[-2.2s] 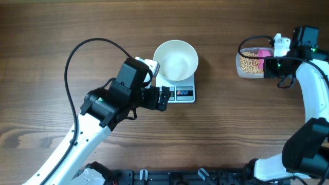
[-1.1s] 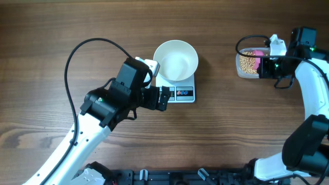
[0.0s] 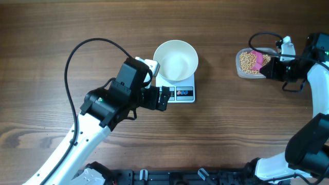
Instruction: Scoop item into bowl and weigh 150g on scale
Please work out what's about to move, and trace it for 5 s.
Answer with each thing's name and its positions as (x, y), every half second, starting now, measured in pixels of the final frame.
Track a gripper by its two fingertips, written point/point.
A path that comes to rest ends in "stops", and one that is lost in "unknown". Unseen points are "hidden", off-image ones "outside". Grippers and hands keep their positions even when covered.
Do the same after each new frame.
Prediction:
pink plastic scoop: (258, 62) (258, 62) (258, 62) (258, 62) (261, 62) (263, 60) (268, 57) (267, 48) (257, 41) (215, 43) (196, 45)
robot's right gripper: (261, 71)/(261, 71) (260, 73)/(261, 73) (261, 72)/(261, 72) (261, 71)/(261, 71) (268, 72)/(268, 72) (272, 70)/(272, 70) (279, 68)/(279, 68) (280, 62)/(280, 62) (268, 56)/(268, 56) (232, 55)/(232, 55) (213, 55)/(213, 55)

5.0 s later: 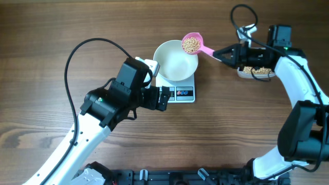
pink plastic scoop: (196, 45) (191, 52) (187, 59) (182, 66) (181, 62) (179, 57) (179, 52) (178, 49) (179, 49) (176, 51) (184, 43)
robot's right gripper: (213, 55)/(213, 55) (195, 56)/(195, 56) (191, 56)/(192, 56) (189, 58)/(189, 58) (183, 53)/(184, 53) (182, 46)/(182, 46) (181, 42)/(181, 42) (180, 39)/(180, 39) (182, 40)/(182, 40) (174, 46)/(174, 46) (190, 34)/(190, 34)

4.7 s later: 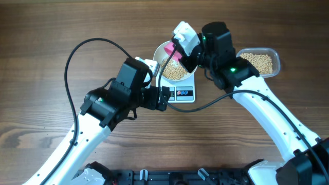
pink plastic scoop: (174, 52) (194, 39) (219, 37) (259, 43) (272, 49) (267, 57) (260, 60) (258, 61) (258, 62) (260, 62) (263, 60)
robot's right gripper: (175, 45)/(175, 45) (205, 29)/(205, 29) (244, 25)/(244, 25) (280, 35)/(280, 35) (286, 39)/(286, 39) (275, 44)/(276, 44) (257, 49)/(257, 49) (255, 50)/(256, 50) (269, 50)/(269, 51) (272, 56)/(272, 56) (280, 54)/(280, 54)

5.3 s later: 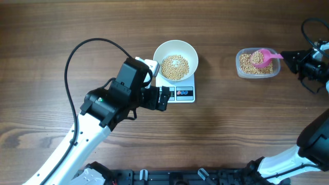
pink plastic scoop: (264, 58) (261, 55) (251, 50) (227, 45) (200, 44) (182, 50) (180, 54) (177, 57) (178, 60) stops
robot's right gripper: (282, 53)/(282, 53) (280, 50)/(280, 51) (275, 47)/(275, 47) (246, 39)/(245, 39) (214, 35)/(214, 35) (195, 37)/(195, 37) (189, 35)/(189, 34) (178, 36)/(179, 36) (174, 41)/(174, 40) (177, 47)/(177, 47) (179, 53)/(179, 53)

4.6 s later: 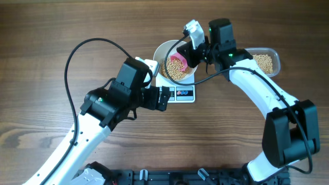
pink plastic scoop: (178, 62) (179, 63) (180, 65) (182, 68) (180, 69) (179, 67) (178, 61) (177, 56) (178, 50) (184, 45) (191, 42)
robot's right gripper: (178, 50)/(178, 50) (180, 55)/(180, 55) (181, 50)/(181, 50) (182, 52)/(183, 52) (183, 58)/(183, 57) (182, 49)/(182, 49) (184, 43)/(184, 42) (179, 46)/(180, 46) (180, 44)/(180, 44) (177, 45)/(177, 45) (179, 42)/(179, 42)

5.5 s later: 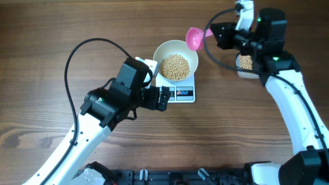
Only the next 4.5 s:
pink plastic scoop: (198, 38) (210, 35) (222, 33) (236, 29) (253, 25) (270, 32) (269, 47) (265, 51) (260, 59) (259, 62)
robot's right gripper: (212, 27)/(212, 27) (235, 26)/(235, 26) (247, 25)/(247, 25) (266, 25)/(266, 25) (278, 17)/(278, 17) (299, 27)/(299, 28) (290, 38)/(290, 38) (278, 44)/(278, 44) (267, 52)/(267, 52) (264, 66)/(264, 66)

